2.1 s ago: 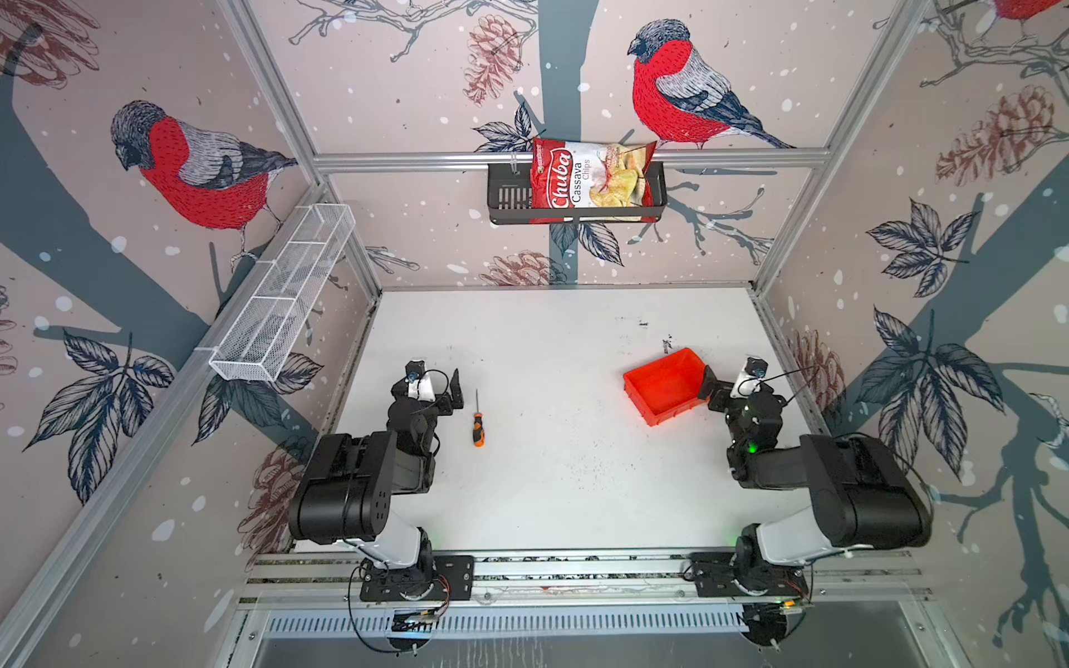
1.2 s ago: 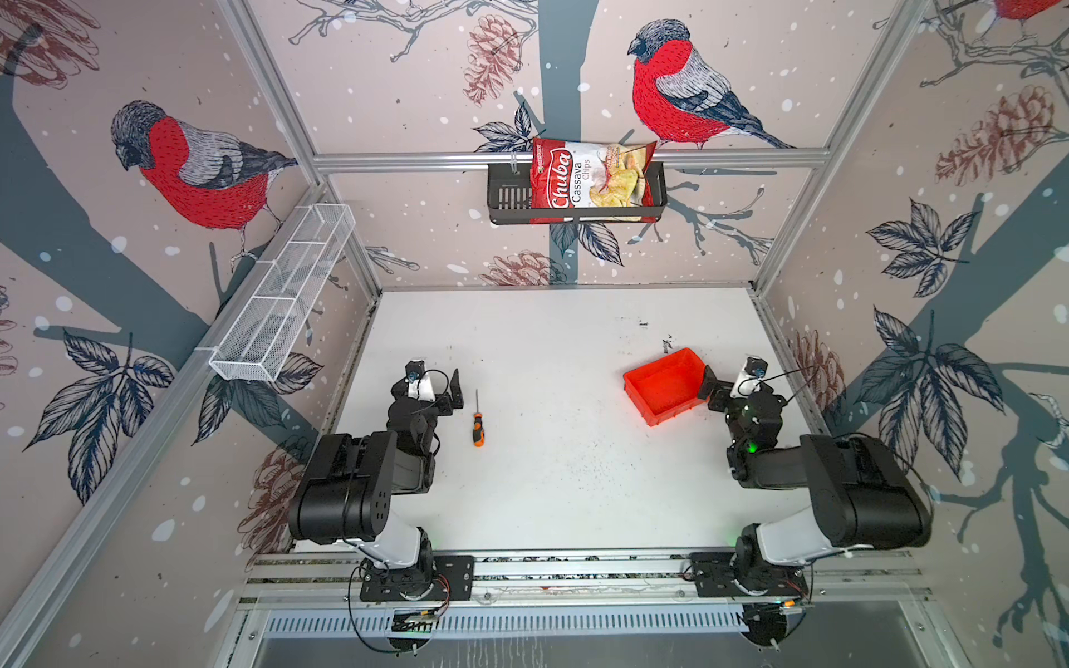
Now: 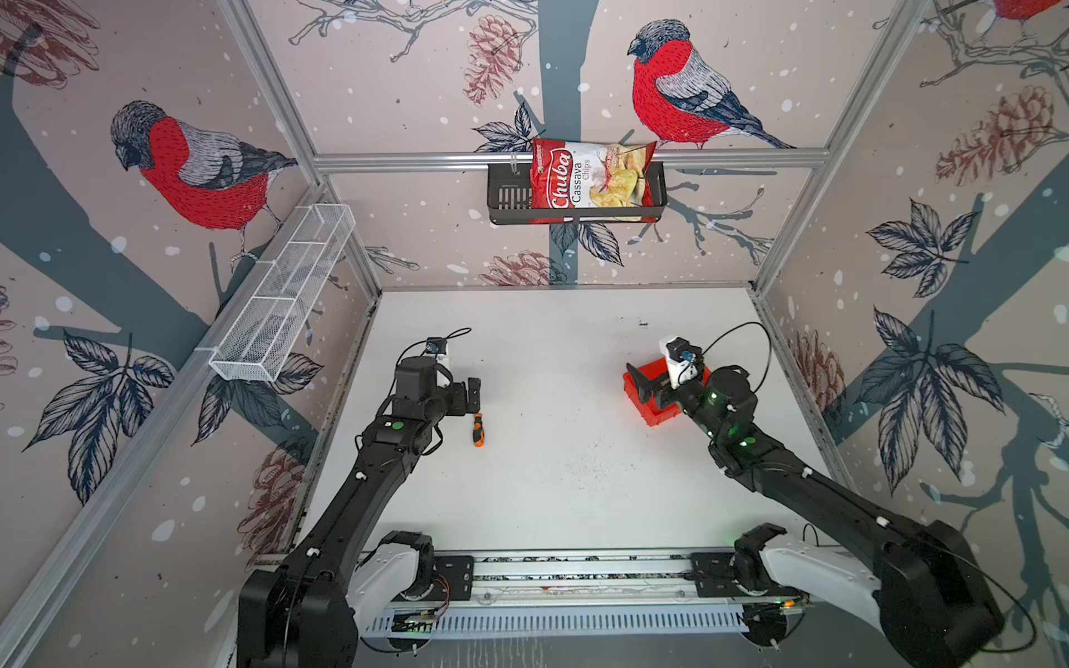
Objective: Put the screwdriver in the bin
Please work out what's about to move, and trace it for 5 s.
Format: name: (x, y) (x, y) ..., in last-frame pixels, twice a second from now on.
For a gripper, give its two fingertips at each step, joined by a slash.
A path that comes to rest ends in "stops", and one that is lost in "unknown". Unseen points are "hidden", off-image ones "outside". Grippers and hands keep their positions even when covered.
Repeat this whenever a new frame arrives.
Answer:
orange and black screwdriver: (478, 423) (478, 423) (478, 423) hidden hidden (479, 390) (491, 360) (527, 349) (550, 347) (559, 346) (561, 346)
robot's left gripper: (436, 381)/(478, 382) (451, 412)/(489, 408) (461, 430)/(486, 426) (469, 441)/(486, 437) (474, 436)/(484, 434) (473, 408)/(483, 406) (491, 381)/(499, 380) (529, 370)/(536, 373) (556, 370)/(562, 375) stops
robot's right gripper: (629, 364)/(667, 342) (572, 402)/(595, 363) (563, 424)/(582, 382) (559, 434)/(572, 391) (558, 440)/(570, 396) (550, 425)/(565, 383) (540, 378)/(565, 349) (543, 350)/(560, 330) (551, 337)/(560, 327) (557, 331)/(558, 330) (559, 330)/(559, 330)

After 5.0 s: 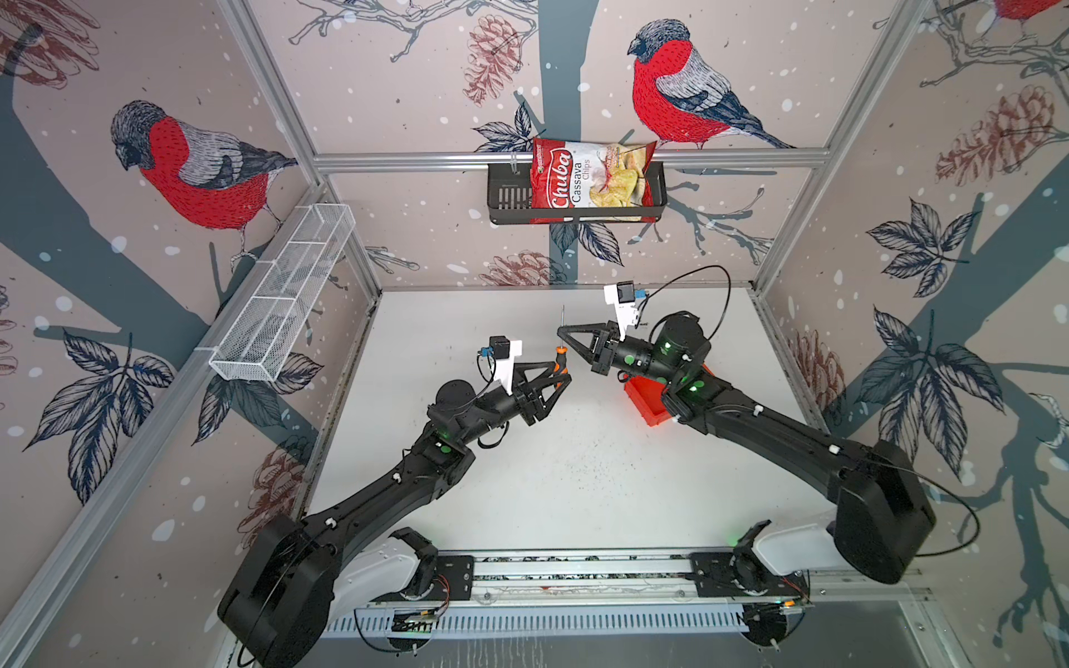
orange and black screwdriver: (561, 346) (590, 351) (638, 355) (673, 372) (675, 388) (668, 390) (666, 389) (662, 384) stops
robot's left gripper: (555, 364)/(569, 377) (547, 359)/(575, 387) (572, 379)/(598, 416) (586, 390)/(608, 432) (587, 395)/(608, 439) (586, 395)/(607, 438) (584, 397)/(606, 441) (584, 396)/(605, 440) (577, 394)/(601, 436) (539, 371)/(572, 403) (470, 364)/(510, 378)
robot's right gripper: (559, 330)/(560, 330) (589, 326)/(590, 325) (640, 327)/(641, 327) (687, 349)/(688, 349) (692, 369)/(693, 370) (683, 379)/(684, 380) (683, 379)/(683, 380) (678, 370)/(684, 381) (674, 347)/(702, 372) (686, 342)/(725, 357) (707, 361)/(751, 372)

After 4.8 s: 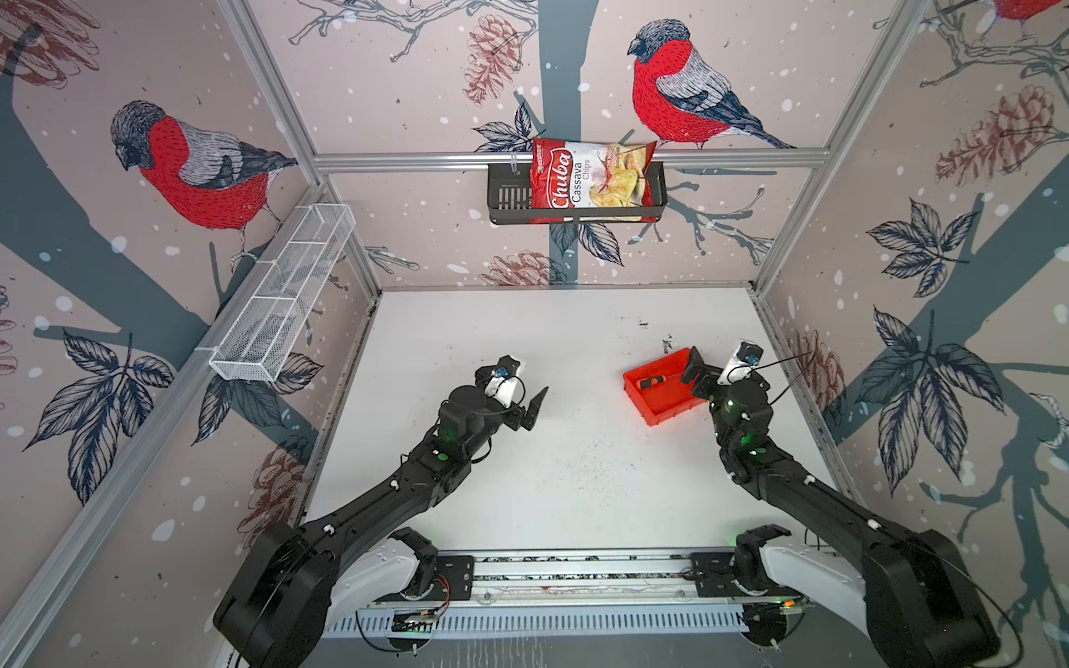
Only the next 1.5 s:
robot's left gripper: (508, 365)/(545, 387) (433, 375)/(475, 379) (416, 379)/(458, 378) (414, 377)/(455, 374)
robot's right gripper: (694, 349)/(737, 360) (715, 370)/(759, 382) stops

